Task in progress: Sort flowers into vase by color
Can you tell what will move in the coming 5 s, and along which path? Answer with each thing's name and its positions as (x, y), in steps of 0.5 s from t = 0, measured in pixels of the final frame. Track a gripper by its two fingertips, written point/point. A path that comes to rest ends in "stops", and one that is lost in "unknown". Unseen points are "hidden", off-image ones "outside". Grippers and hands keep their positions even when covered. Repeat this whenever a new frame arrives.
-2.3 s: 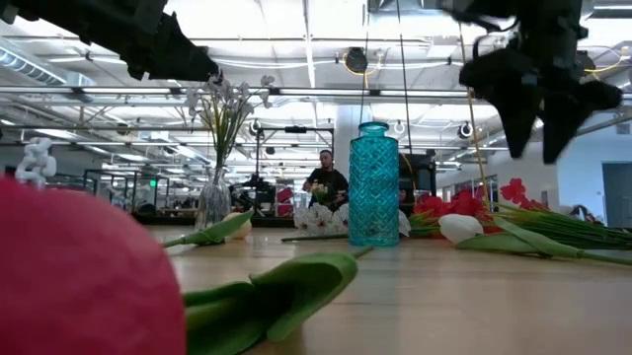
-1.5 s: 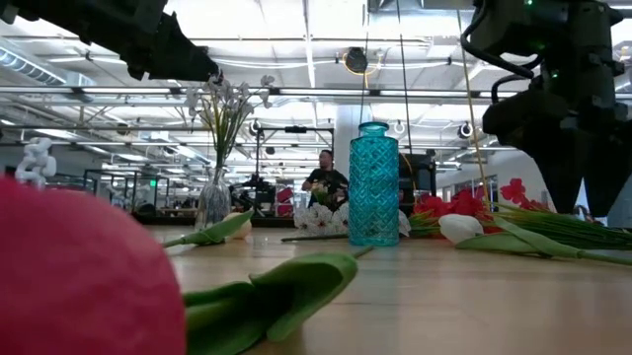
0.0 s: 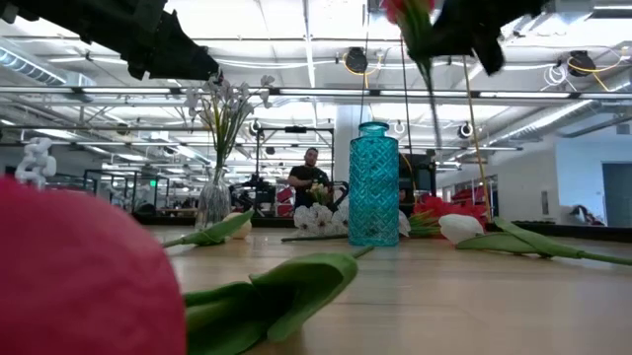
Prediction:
red flower bunch: (417, 39) (392, 40) (368, 41) (357, 53) (354, 65) (361, 72) (375, 76) (376, 83) stops
robot's left gripper: (211, 75)/(218, 66) (211, 75)/(218, 66) (211, 75)/(218, 67) (211, 75)/(218, 67) (211, 75)/(218, 67) (211, 75)/(218, 67) (211, 75)/(218, 66) (210, 78)/(220, 63) (238, 90)/(254, 78) (229, 163)/(252, 155) (199, 224)/(228, 221)
robot's right gripper: (410, 53)/(410, 53) (376, 3)/(376, 4) (356, 34)/(356, 35) (340, 74)/(341, 75) (345, 90)/(346, 92) (349, 86)/(356, 95) (389, 64)/(394, 78) (459, 108)/(465, 119) (518, 138)/(521, 140) stops

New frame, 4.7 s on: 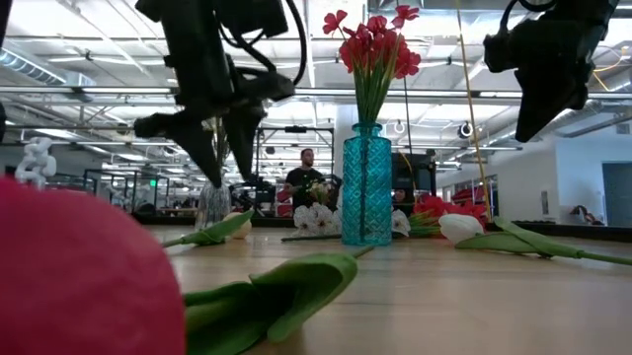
cream tulip: (209, 234) (209, 234) (217, 175) (213, 114) (218, 72) (237, 72) (229, 84) (225, 106) (220, 136) (223, 143) (224, 144)
robot's left gripper: (219, 188)/(245, 182) (192, 244)/(221, 244) (191, 249)/(194, 249) (230, 54)/(231, 54) (248, 40)/(249, 40) (246, 55)/(246, 55) (231, 54)/(232, 54) (232, 84)/(233, 83) (221, 104)/(230, 98) (207, 86)/(218, 76) (203, 82)/(213, 67)
robot's right gripper: (520, 141)/(520, 142) (520, 141)/(520, 141) (509, 138)/(509, 139) (502, 136)/(502, 137) (468, 121)/(469, 122) stops

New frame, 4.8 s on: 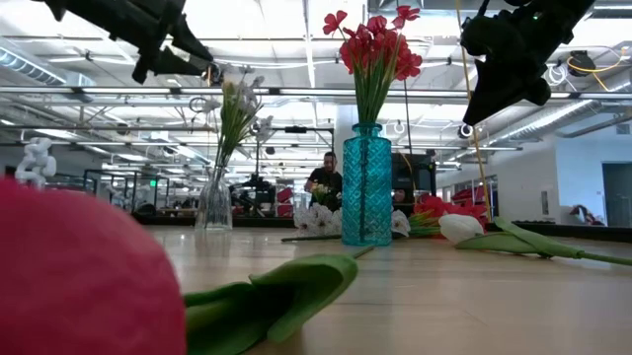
red tulip: (163, 284) (163, 284) (163, 284) (163, 284) (163, 284) (163, 284) (163, 284) (160, 281) (155, 277) (150, 273) (213, 228)
robot's left gripper: (203, 73)/(213, 59) (208, 89)/(221, 74) (231, 88)/(246, 71) (153, 129)/(183, 122) (102, 145)/(137, 139) (107, 145)/(141, 139) (86, 145)/(119, 138) (93, 145)/(113, 138) (100, 145)/(115, 138) (66, 137)/(71, 127) (32, 127)/(27, 113)
robot's right gripper: (466, 123)/(467, 124) (466, 123)/(467, 124) (468, 124)/(469, 125) (472, 126)/(473, 127) (495, 135)/(495, 136) (504, 134)/(504, 135) (512, 140)/(511, 140) (485, 97)/(485, 97) (344, 96)/(337, 96) (336, 219)/(299, 210) (333, 297)/(326, 294)

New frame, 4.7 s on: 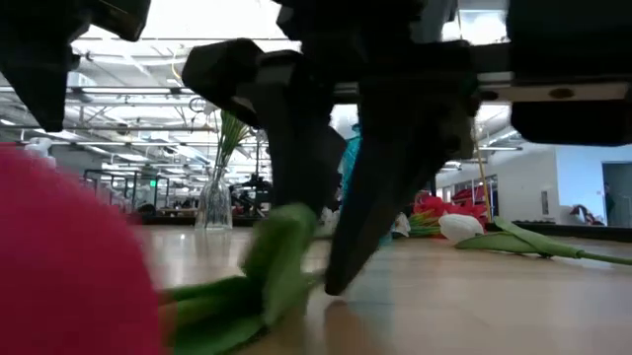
red tulip: (148, 271) (256, 199) (363, 127) (444, 66) (416, 52) (389, 38) (368, 38) (360, 57) (365, 66) (376, 69) (376, 71)
robot's left gripper: (52, 133)/(52, 122) (34, 120)/(28, 101) outside (47, 101)/(39, 75) (164, 91)/(155, 73) (196, 90)/(197, 73) (202, 83)/(204, 62) (202, 83)/(204, 63) (204, 82)/(206, 61) (208, 79)/(211, 58) (209, 78)/(213, 57)
robot's right gripper: (338, 273)/(299, 259) (356, 264)/(354, 264) (454, 168)/(454, 168) (426, 8)/(426, 8) outside outside outside (360, 23)/(360, 23) (358, 66)/(358, 67) (375, 43)/(373, 50) (473, 68)/(471, 77)

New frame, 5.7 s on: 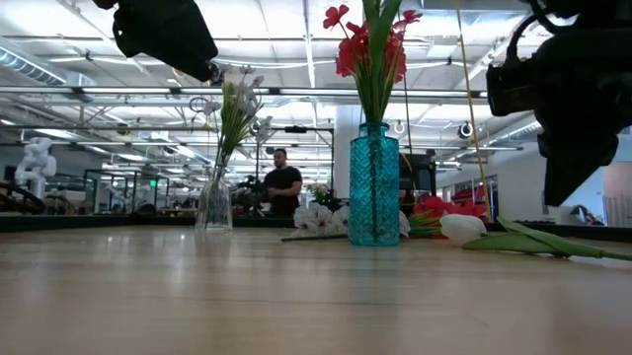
white tulip: (523, 242) (523, 178) (523, 113) (563, 41) (433, 14) hidden hidden hidden (229, 30) (225, 52) (221, 78)
robot's left gripper: (210, 78)/(214, 57) (210, 78)/(214, 56) (226, 79)/(235, 58) outside outside outside outside outside outside (238, 41)/(238, 41) (233, 73)/(233, 73)
robot's right gripper: (551, 196)/(551, 203) (586, 272)/(583, 270) (576, 192)/(575, 192) outside outside outside outside outside outside outside outside/(437, 6)

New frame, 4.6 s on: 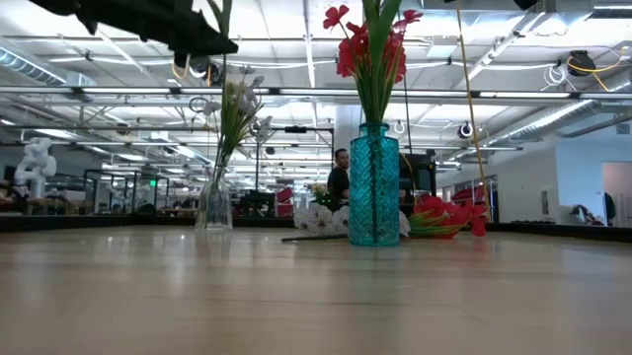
white tulip: (224, 57) (220, 83) (225, 105) (228, 124) (226, 130) stops
robot's left gripper: (237, 49)/(237, 49) (233, 77)/(233, 77) (237, 99)/(237, 99) (232, 120)/(233, 119) (219, 126)/(223, 121) (207, 96)/(211, 90) (203, 100)/(207, 95) (206, 85)/(208, 79) (247, 86)/(249, 80) (311, 87)/(312, 88) (342, 120)/(337, 128)
robot's right gripper: outside/(444, 0) outside/(436, 6) outside/(435, 8) (422, 7)/(429, 15) (422, 21)/(430, 28) (436, 79)/(447, 84) (474, 115)/(486, 115) (490, 118)/(499, 119) (499, 169)/(499, 170) (498, 168)/(498, 168) (491, 163)/(491, 164)

